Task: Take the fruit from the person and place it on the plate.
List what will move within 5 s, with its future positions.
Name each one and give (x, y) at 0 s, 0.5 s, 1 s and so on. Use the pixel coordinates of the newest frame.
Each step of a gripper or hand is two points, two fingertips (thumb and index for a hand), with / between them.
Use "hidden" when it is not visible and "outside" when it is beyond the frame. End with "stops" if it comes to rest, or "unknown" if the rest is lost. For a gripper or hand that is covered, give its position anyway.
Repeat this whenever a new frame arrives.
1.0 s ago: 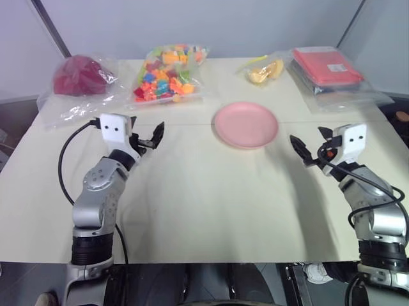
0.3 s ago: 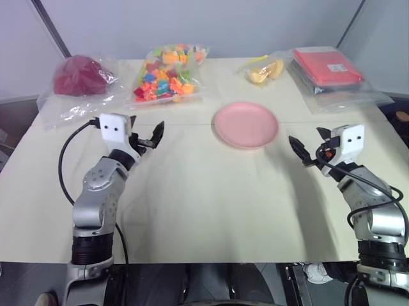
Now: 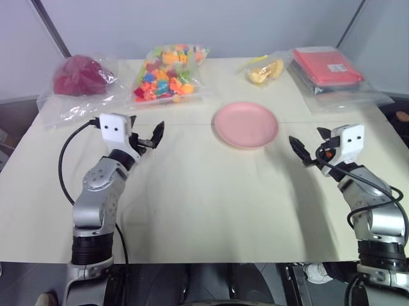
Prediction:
yellow-red mango: hidden hidden (322, 67) (320, 68) (318, 68) (323, 66) (326, 71) (316, 73) (257, 119) (255, 129) (259, 131)
left gripper: (136, 115)/(164, 120) (136, 115)/(164, 120) (144, 114)/(170, 123) (164, 111)/(185, 129) (185, 107)/(201, 135) (186, 107)/(203, 133) (183, 110)/(201, 135) (181, 110)/(200, 135) (175, 121)/(194, 144) (167, 123)/(187, 144) (159, 117)/(181, 135)
right gripper: (289, 136)/(317, 128) (289, 136)/(317, 128) (291, 134)/(320, 125) (297, 128)/(327, 120) (302, 122)/(334, 115) (307, 77)/(339, 73) (300, 69)/(339, 66) (293, 72)/(330, 69) (241, 117)/(265, 109) (245, 103)/(268, 94) (254, 82)/(281, 71)
person's hand: outside outside (329, 48)/(302, 65) (326, 48)/(295, 67) (323, 48)/(288, 69) (328, 47)/(289, 69) (330, 51)/(287, 74) (330, 50)/(326, 57) (395, 118)/(401, 126) (395, 115)/(401, 126) (396, 112)/(401, 128)

